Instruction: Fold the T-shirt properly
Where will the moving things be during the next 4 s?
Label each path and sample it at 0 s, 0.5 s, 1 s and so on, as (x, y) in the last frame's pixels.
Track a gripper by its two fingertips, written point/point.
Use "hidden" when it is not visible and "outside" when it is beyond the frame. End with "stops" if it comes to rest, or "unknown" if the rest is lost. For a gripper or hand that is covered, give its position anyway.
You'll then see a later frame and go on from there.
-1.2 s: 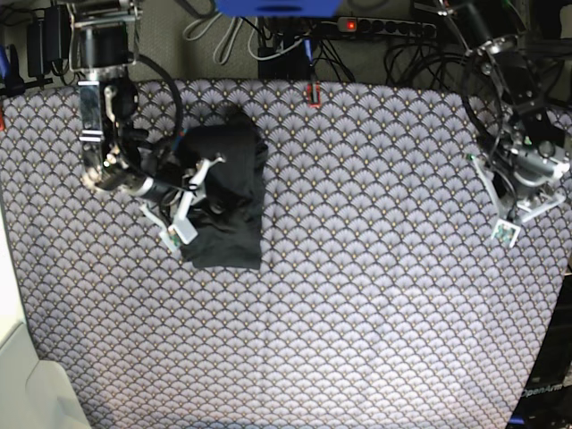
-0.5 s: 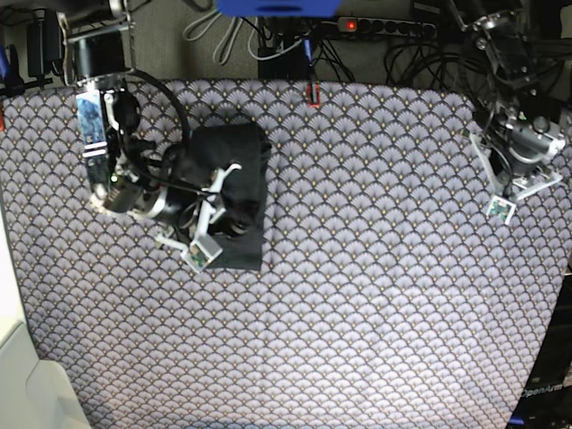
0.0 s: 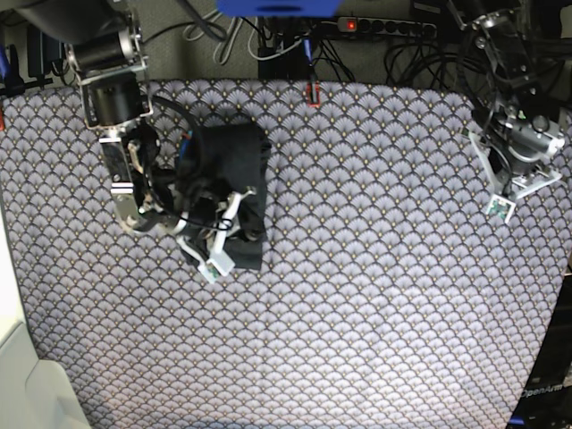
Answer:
robot's left gripper: (503, 179)/(502, 178) (519, 185)/(505, 179) (556, 114)/(542, 110) (507, 32)/(506, 32) outside outside (399, 19)/(398, 19) (393, 43)/(392, 43) (391, 46)/(390, 46)
robot's right gripper: (261, 226)/(254, 230) (253, 216)/(247, 224) (122, 141)/(121, 142) (52, 58)/(51, 59) (83, 4)/(82, 4) outside (169, 13)/(168, 13) (149, 37)/(147, 37) (143, 28)/(142, 28)

